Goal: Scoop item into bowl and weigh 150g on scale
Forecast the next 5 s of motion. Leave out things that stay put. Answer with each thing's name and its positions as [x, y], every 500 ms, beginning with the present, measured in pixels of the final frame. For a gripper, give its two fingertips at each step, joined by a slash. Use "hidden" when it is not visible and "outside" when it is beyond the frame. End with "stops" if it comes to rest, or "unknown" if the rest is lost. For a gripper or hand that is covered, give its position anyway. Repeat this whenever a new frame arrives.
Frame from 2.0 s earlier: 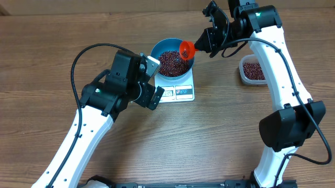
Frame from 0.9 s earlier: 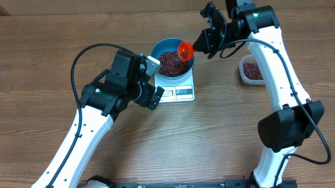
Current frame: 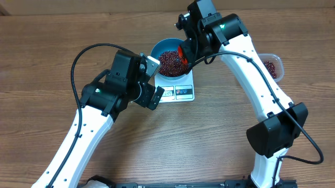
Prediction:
red scoop with blue handle: [187, 53] [185, 53] [183, 52] [185, 52] [194, 50] [193, 51] [204, 48] [226, 46] [245, 52] [264, 58] [274, 60]
robot's right gripper: [187, 53]/[187, 53] [185, 54]/[185, 54] [186, 52]/[186, 52] [183, 54]/[183, 54] [199, 47]/[199, 47] [199, 47]/[199, 47] [202, 48]/[202, 48] [250, 40]/[250, 40] [278, 51]/[278, 51] [272, 57]/[272, 57] [271, 56]/[271, 56]

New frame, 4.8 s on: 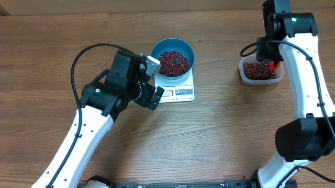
red scoop with blue handle: [274, 61] [273, 60] [270, 68] [268, 74] [265, 76] stops
robot's right gripper: [272, 57]/[272, 57] [274, 56]/[274, 56] [265, 62]/[271, 67] [262, 65]/[277, 77] [263, 70]/[284, 84] [273, 64]/[297, 78] [275, 79]/[302, 94] [272, 80]/[300, 92] [257, 70]/[291, 69] [252, 86]/[284, 81] [245, 102]/[276, 96]

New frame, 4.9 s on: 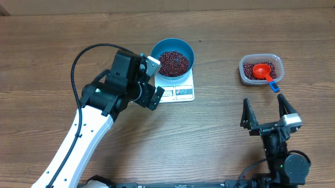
robot's left gripper: [137, 80]/[161, 93] [137, 80]/[161, 93] [137, 80]/[161, 93] [137, 79]/[161, 93] [132, 71]/[158, 85] [93, 64]/[126, 73] [88, 94]/[121, 101] [97, 107]/[125, 113] stops
robot's right gripper: [246, 101]/[277, 95] [239, 107]/[267, 102] [238, 107]/[265, 103] stops

